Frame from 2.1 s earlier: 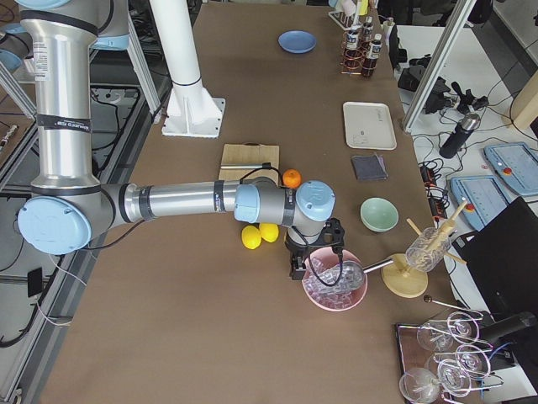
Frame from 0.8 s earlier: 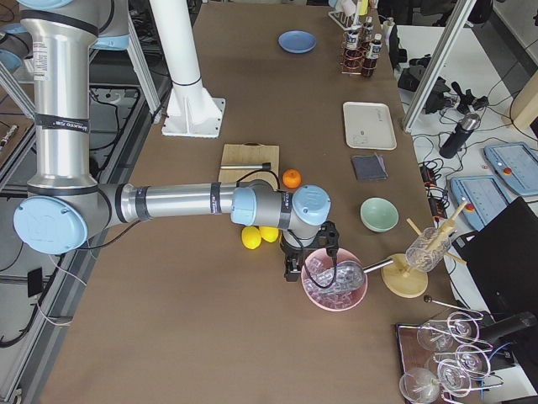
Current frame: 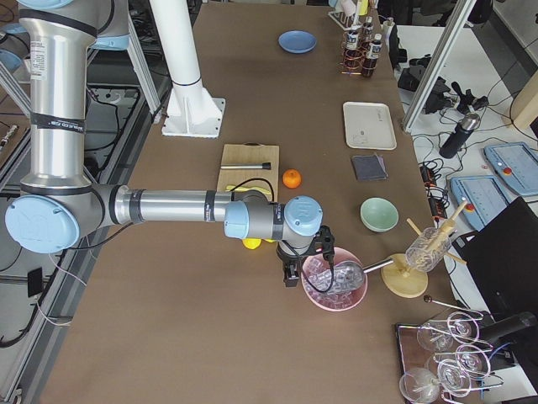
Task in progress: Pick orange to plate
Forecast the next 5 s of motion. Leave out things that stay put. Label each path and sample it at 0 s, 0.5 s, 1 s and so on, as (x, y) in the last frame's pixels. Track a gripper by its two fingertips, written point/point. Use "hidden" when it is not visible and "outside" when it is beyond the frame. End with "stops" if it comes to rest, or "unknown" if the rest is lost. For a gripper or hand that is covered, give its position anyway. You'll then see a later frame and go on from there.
left gripper: (291, 285)/(290, 268) (294, 287)/(293, 269) (297, 289)/(295, 271) (298, 290)/(296, 271) (298, 288)/(296, 270) (297, 287)/(295, 269) (297, 286)/(295, 268) (296, 285)/(294, 268) (296, 285)/(294, 267) (296, 284)/(294, 266) (299, 259)/(297, 243)
right gripper: outside outside (284, 8)/(284, 3) (286, 10)/(286, 5) (290, 13)/(290, 9) (294, 17)/(294, 12) (297, 23)/(297, 18) (298, 31)/(298, 26) (297, 33)/(297, 30) (296, 35)/(296, 33) (299, 37)/(299, 35)

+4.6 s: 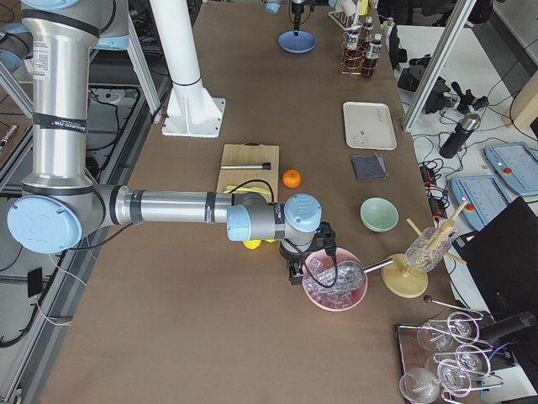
blue plate: (297, 41) (301, 46) (304, 51) (293, 75) (283, 97) (280, 103) (277, 109) (276, 113) stops
orange: (292, 178) hidden hidden hidden (292, 178) (292, 178) (292, 178) (292, 175) (293, 170) (286, 150) (277, 125)
left gripper: (296, 284)/(294, 266) (299, 257)/(298, 240) (301, 230)/(301, 215) (297, 203)/(296, 189) (292, 180)/(292, 167) (292, 183)/(292, 170) (292, 186)/(292, 173) (292, 183)/(292, 171) (293, 177)/(293, 166) (285, 157)/(286, 146) (274, 131)/(276, 121)
right gripper: (296, 35)/(296, 33) (299, 38)/(299, 35) (301, 41)/(301, 39) (289, 65)/(289, 63) (278, 87)/(278, 84) (275, 92)/(275, 89) (272, 97)/(272, 95) (271, 98)/(271, 94) (271, 97)/(271, 90) (277, 85)/(276, 77) (284, 68)/(284, 61)

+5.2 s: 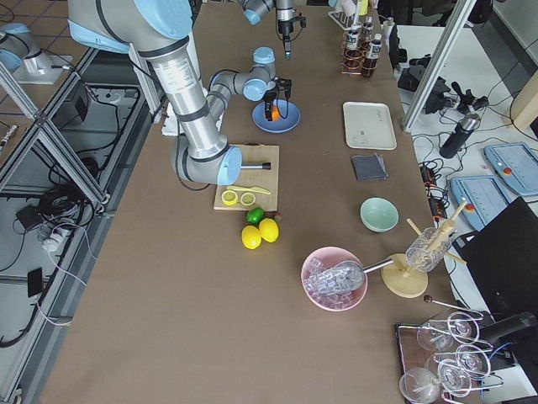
left gripper: (269, 119)/(272, 109) (270, 119)/(272, 109) (271, 119)/(274, 109) (278, 123)/(280, 113) (287, 151)/(287, 140) (299, 213)/(297, 198) (307, 267)/(304, 250) (303, 290)/(300, 272) (299, 298)/(297, 279) stops

